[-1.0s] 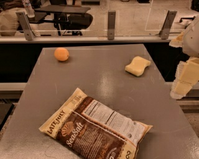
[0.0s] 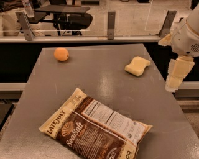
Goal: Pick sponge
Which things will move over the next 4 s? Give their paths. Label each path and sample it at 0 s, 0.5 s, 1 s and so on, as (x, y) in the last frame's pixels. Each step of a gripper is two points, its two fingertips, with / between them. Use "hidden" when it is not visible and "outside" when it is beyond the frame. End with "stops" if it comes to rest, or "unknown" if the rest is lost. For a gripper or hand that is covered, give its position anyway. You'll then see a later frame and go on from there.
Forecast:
yellow sponge: (138, 66) (138, 66) (138, 66) (138, 66) (138, 66) (137, 64) (134, 58) (127, 49) (120, 39)
robot gripper: (159, 43)/(170, 90) (147, 46)/(164, 85) (135, 49)/(157, 81) (128, 52)/(151, 81) (127, 61)/(144, 79) (129, 61)/(141, 73) (127, 57)/(136, 66) (120, 47)/(129, 56) (113, 38)/(123, 48)

